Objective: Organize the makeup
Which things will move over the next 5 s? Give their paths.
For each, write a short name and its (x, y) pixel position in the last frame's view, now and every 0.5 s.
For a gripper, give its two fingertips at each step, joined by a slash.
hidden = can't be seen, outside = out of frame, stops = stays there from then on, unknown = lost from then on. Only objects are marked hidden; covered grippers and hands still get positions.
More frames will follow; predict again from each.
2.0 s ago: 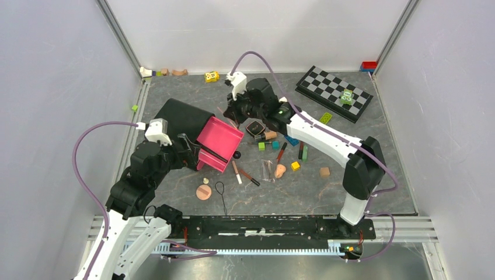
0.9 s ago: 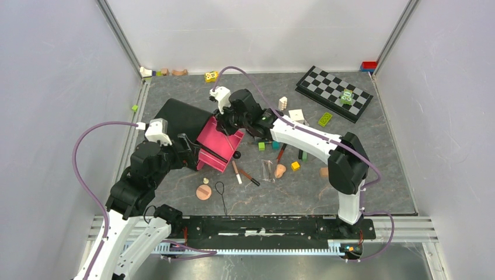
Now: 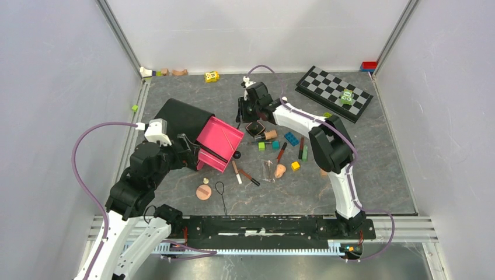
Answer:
thin black makeup brush: (241, 120) (241, 120) hidden hidden (249, 136) (249, 136) (248, 136) (250, 136) (251, 131) (249, 123) (248, 114)
robot's right gripper: (237, 120)/(241, 119) (230, 123)/(231, 123) (228, 133)/(229, 133) (239, 136)/(240, 136) (247, 138)/(249, 138) (248, 138)/(251, 137) (250, 136)/(255, 134) (247, 136)/(252, 134) (254, 134)/(254, 134) (254, 133)/(254, 133) (257, 120)/(257, 120)

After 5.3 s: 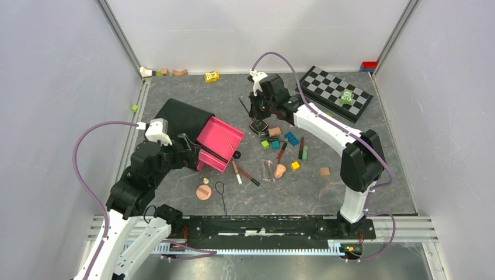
thin black makeup brush: (247, 110) (237, 125) (229, 136) (225, 136) (224, 136) (223, 137) stops
robot's right gripper: (250, 115)/(250, 115) (235, 122)/(235, 122) (229, 135)/(229, 135) (224, 133)/(224, 133) (224, 135)/(224, 135) (218, 133)/(218, 133) (215, 132)/(215, 132) (216, 133)/(218, 132) (224, 127)/(225, 126) (249, 125)/(251, 125) (257, 134)/(259, 133)

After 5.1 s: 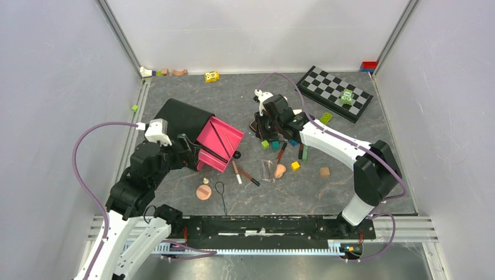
black makeup organizer with pink drawers: (198, 135) (198, 135) (198, 135) (198, 135) (197, 137) (196, 141) (194, 145) (192, 147) (190, 150) (186, 153) (183, 155)
thin pink makeup stick: (227, 139) (227, 139) (227, 139) (227, 139) (226, 139) (224, 139) (222, 140) (221, 140) (219, 141) (216, 142) (213, 142)
thin black makeup brush: (220, 138) (220, 138) (220, 138) (220, 138) (219, 138) (217, 139) (215, 141) (214, 142) (212, 143) (210, 144) (207, 145)
robot's left gripper: (176, 148)/(199, 146) (177, 146)/(200, 144) (189, 118)/(212, 117) (204, 99)/(226, 100) (205, 106)/(224, 106) (192, 104)/(212, 103) (188, 111)/(209, 111) (188, 113)/(207, 115) (188, 114)/(203, 117) (183, 117)/(196, 120) (176, 120)/(194, 122)
robot's right gripper: (257, 135)/(259, 134) (259, 137)/(261, 136) (270, 143)/(272, 142) (276, 147)/(278, 146) (278, 150)/(280, 149) stops

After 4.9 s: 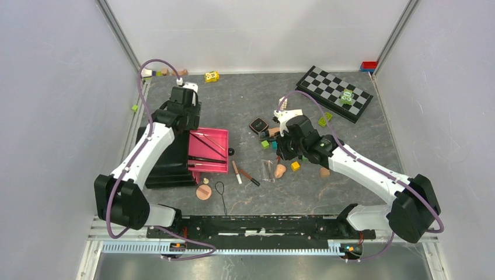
black makeup organizer with pink drawers: (183, 155) (183, 155) (183, 155) (176, 155) (166, 154) (162, 154) (162, 154) (162, 154) (163, 154) (165, 153) (168, 152)
thin pink makeup stick: (213, 142) (213, 142) (213, 142) (208, 142) (198, 143) (194, 143) (194, 143) (194, 143) (194, 143) (197, 145) (200, 147)
thin black makeup brush: (207, 145) (207, 145) (207, 145) (202, 145) (192, 145) (188, 145) (188, 145) (188, 145) (188, 145) (190, 146) (193, 147)
robot's left gripper: (176, 121)/(192, 123) (176, 116)/(197, 114) (174, 148)/(194, 147) (167, 151)/(185, 152) (148, 152)/(166, 150) (157, 143)/(178, 140) (158, 146)/(181, 141) (143, 137)/(168, 127) (113, 147)/(131, 129) (107, 149)/(121, 129) (125, 130)/(137, 118)
robot's right gripper: (277, 153)/(279, 151) (277, 152)/(279, 150) (279, 152)/(281, 150) (280, 154)/(283, 152) (279, 155)/(282, 153) (279, 157)/(282, 155) (272, 161)/(275, 159) (263, 167)/(266, 165) stops

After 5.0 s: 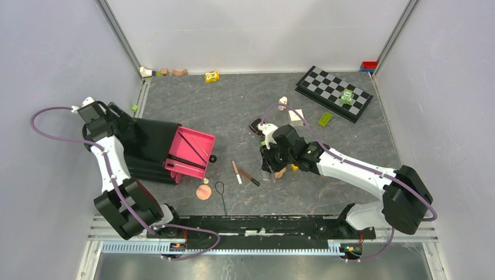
black makeup organizer with pink drawers: (168, 152) (174, 150) (180, 149) (180, 149) (180, 149) (192, 136) (207, 119) stops
thin pink makeup stick: (200, 147) (207, 152) (214, 156) (214, 156) (214, 156) (224, 146) (236, 131) stops
thin black makeup brush: (193, 147) (200, 151) (206, 155) (207, 155) (207, 155) (216, 144) (230, 129) stops
robot's left gripper: (122, 132)/(133, 119) (143, 123)/(158, 112) (130, 125)/(148, 110) (137, 158)/(153, 139) (159, 168)/(171, 150) (174, 152)/(185, 135) (181, 134)/(194, 117) (184, 179)/(195, 162) (187, 190)/(197, 171) (186, 190)/(198, 171) (186, 191)/(196, 176)
robot's right gripper: (262, 168)/(265, 166) (264, 169)/(267, 167) (267, 169)/(270, 166) (268, 172)/(271, 170) (266, 172)/(270, 170) (267, 172)/(271, 170) (271, 169)/(275, 167) (274, 168)/(278, 165) stops

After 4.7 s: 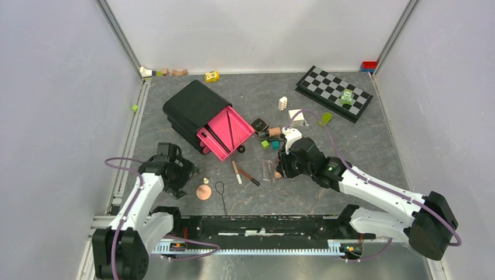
round peach powder puff: (203, 192) (203, 192) (203, 192) (201, 192) (197, 186) (196, 161) (213, 135) (223, 125) (225, 128) stops
robot's left gripper: (185, 192)/(198, 174) (188, 192)/(196, 181) (192, 198)/(200, 191) (197, 194)/(197, 194) (190, 188)/(190, 188) (185, 163)/(185, 163) (208, 137)/(208, 137) (218, 123)/(218, 123) (217, 126)/(221, 125) (218, 118)/(224, 117) (211, 166)/(218, 166)

